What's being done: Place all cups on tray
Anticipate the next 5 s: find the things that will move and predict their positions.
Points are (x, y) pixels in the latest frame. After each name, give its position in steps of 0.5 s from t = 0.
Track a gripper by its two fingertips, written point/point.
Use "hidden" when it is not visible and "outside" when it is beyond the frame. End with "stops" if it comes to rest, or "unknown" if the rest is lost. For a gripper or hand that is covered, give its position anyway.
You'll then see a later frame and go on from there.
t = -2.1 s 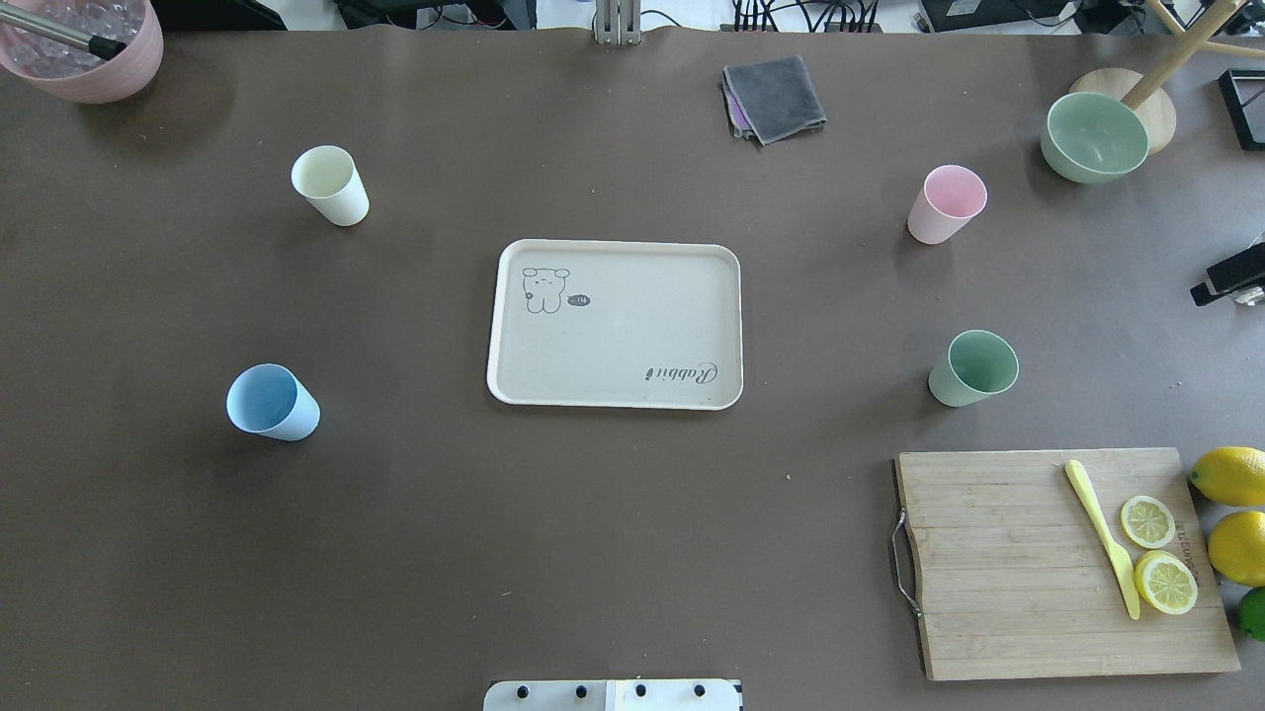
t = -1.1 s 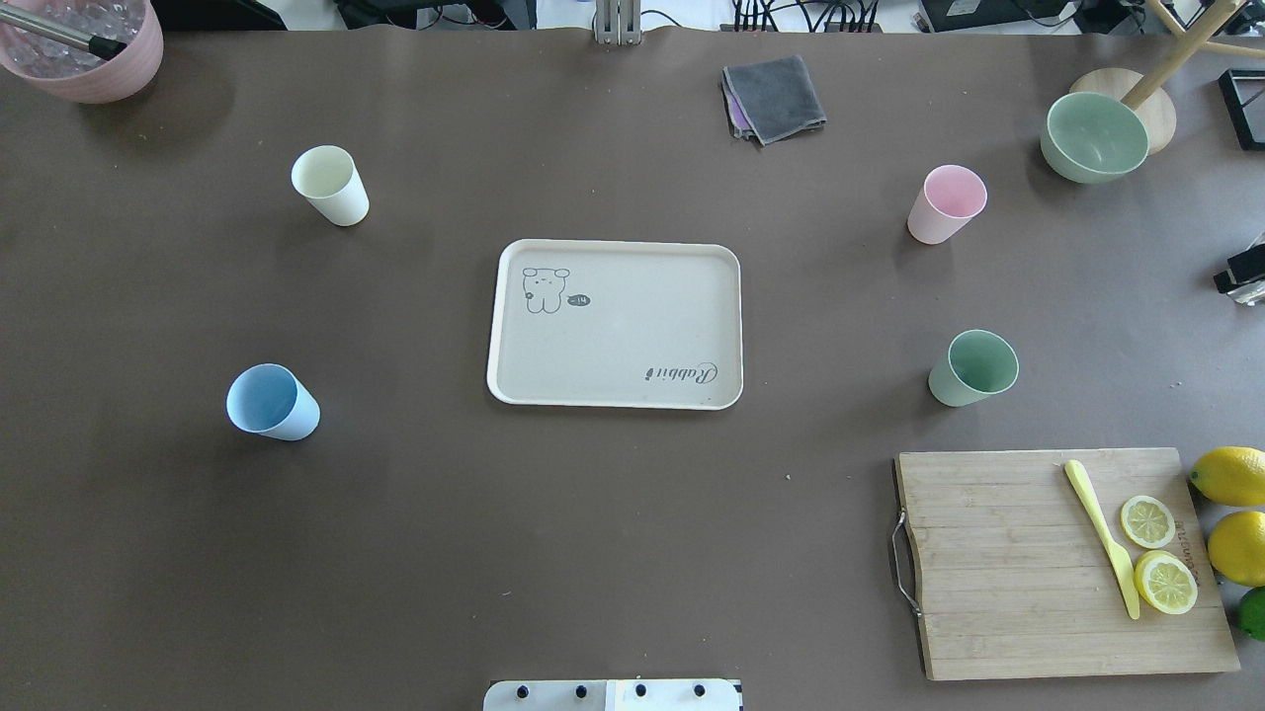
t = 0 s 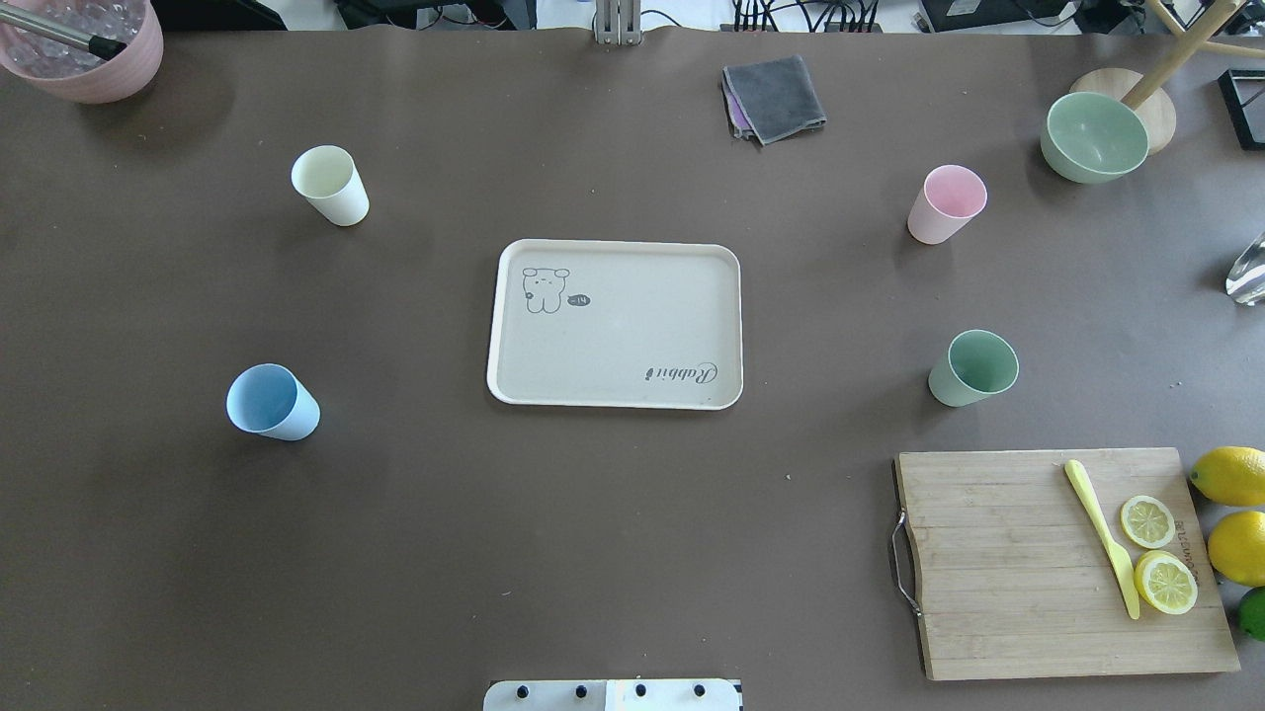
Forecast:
green cup: (974, 367) (974, 367) (974, 367) (974, 367) (974, 367) (974, 367) (974, 367) (973, 366) (966, 362) (923, 338) (816, 299)
robot's left gripper: outside outside outside outside outside outside outside outside outside outside/(40, 218) (140, 268)/(217, 270)
robot's right gripper: outside outside (1234, 282)/outside (1129, 280)/(1196, 273) (982, 295)/(1052, 297) (965, 324)/(1026, 325) (979, 340)/(1033, 340) (995, 359)/(1025, 359) (1001, 364)/(1003, 364) (942, 323)/(944, 323) (832, 299)/(834, 299)

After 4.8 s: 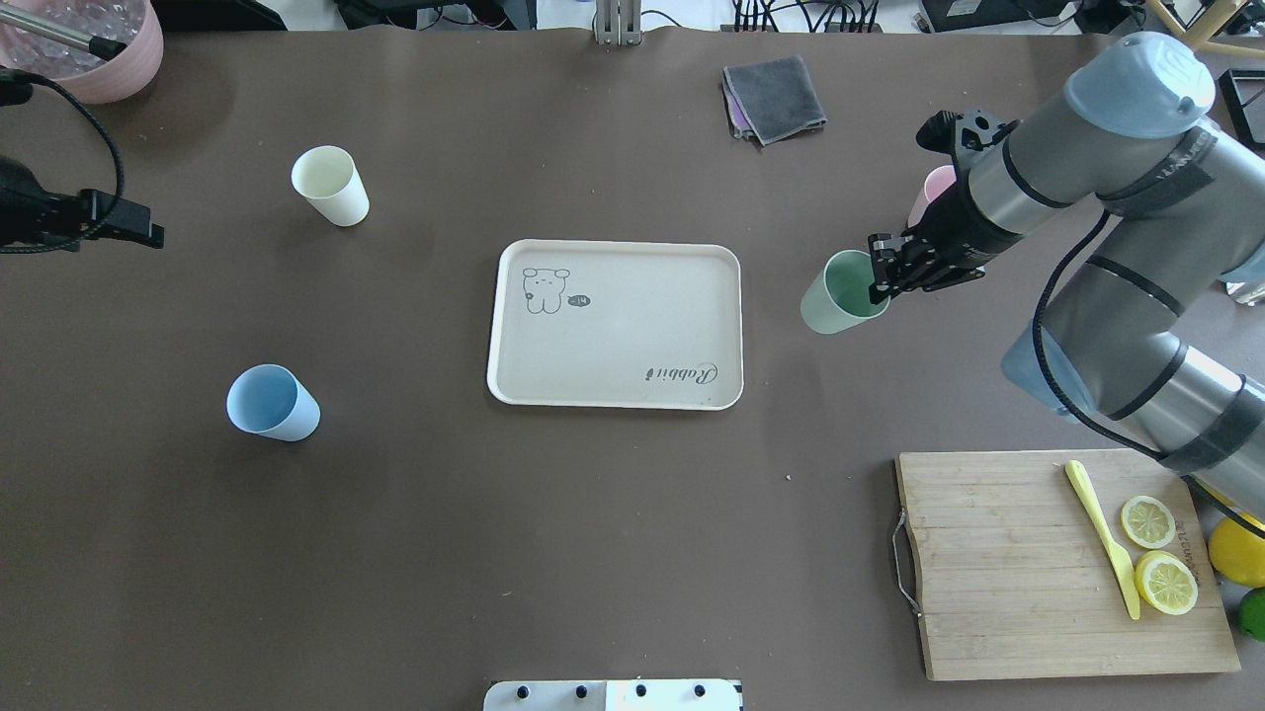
green cup: (844, 292) (779, 307) (729, 320) (719, 326) stops
blue cup: (273, 403) (273, 403) (273, 403) (273, 403) (273, 403) (278, 399) (377, 334) (456, 309) (516, 325) (577, 343) (572, 340)
robot's left gripper: (76, 241)/(155, 239) (180, 297)/(256, 302) (189, 339)/(265, 347) (187, 365)/(261, 374) (208, 387)/(262, 394) (256, 389)/(259, 390) (346, 328)/(349, 328) (464, 310)/(466, 310) (526, 329)/(528, 329) (512, 321)/(549, 321) (310, 209)/(389, 218)
robot's right gripper: (878, 298)/(880, 298) (789, 307)/(791, 308) (757, 325)/(759, 325) (741, 300)/(779, 306) (767, 248)/(838, 265) (856, 217)/(926, 231) (964, 180)/(1034, 188) (985, 186)/(1054, 193) (966, 196)/(1034, 201) (966, 206)/(1010, 208) (967, 211)/(970, 211)

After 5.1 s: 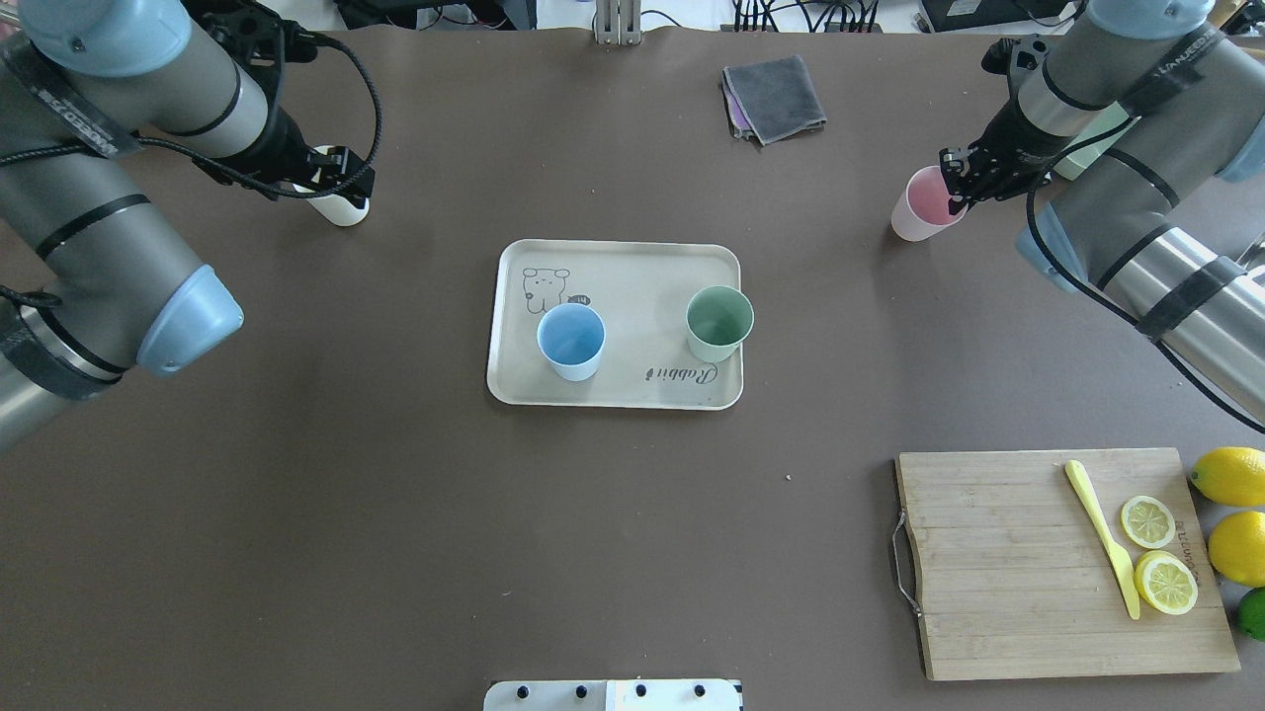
pink cup: (927, 203) (835, 199) (731, 243) (716, 255) (701, 266) stops
cream cup: (330, 186) (330, 186) (330, 186) (334, 184) (337, 182) (387, 169) (521, 214) (571, 268) stops
robot's left gripper: (288, 197)/(367, 206) (225, 153)/(301, 156) (239, 146)/(310, 148) (260, 162)/(325, 164) (301, 181)/(315, 182) (394, 172)/(397, 172) (522, 229)/(524, 229) (514, 253)/(548, 252) (350, 196)/(421, 201) (131, 168)/(205, 186) outside/(17, 193)
robot's right gripper: (961, 208)/(964, 208) (854, 204)/(857, 204) (754, 259)/(756, 259) (714, 269)/(741, 275) (700, 232)/(767, 250) (751, 191)/(820, 212) (852, 181)/(921, 197) (885, 180)/(954, 196) (933, 169)/(1003, 184) (1082, 176)/(1153, 182) (1227, 192)/outside

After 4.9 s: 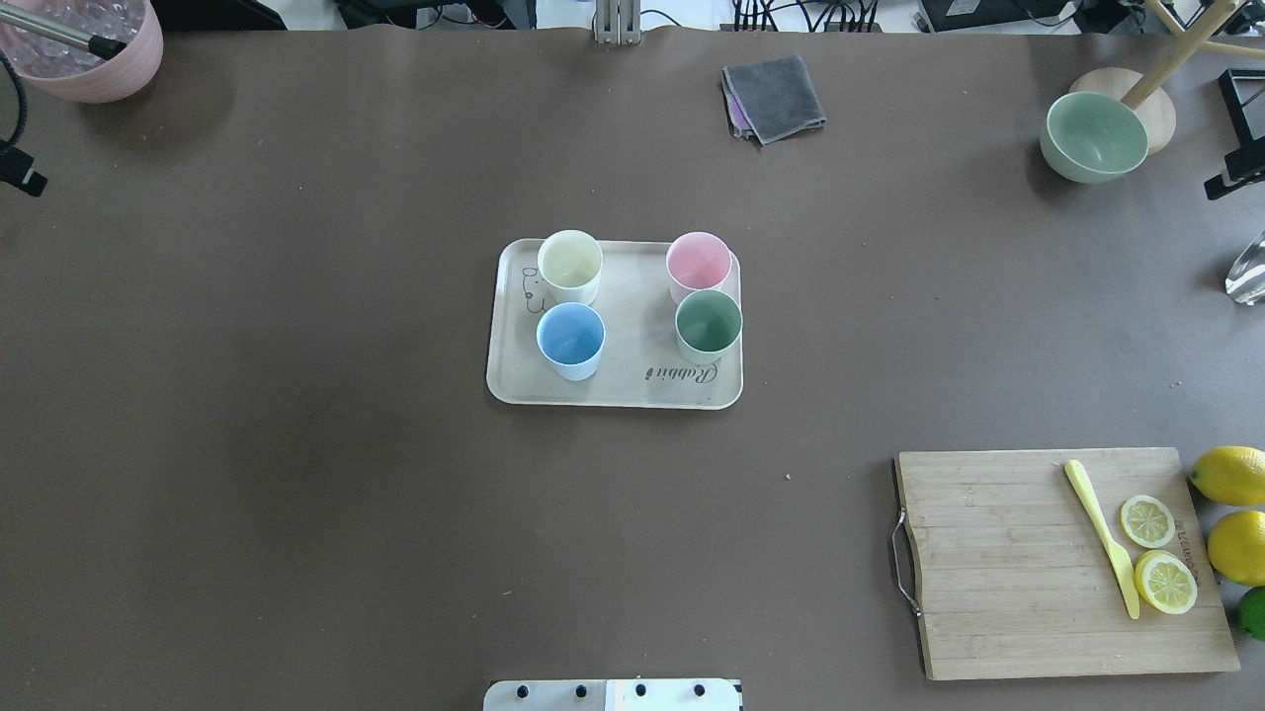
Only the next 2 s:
robot's left gripper: outside/(40, 189) outside outside stops
robot's right gripper: (1211, 189)/outside outside outside stops

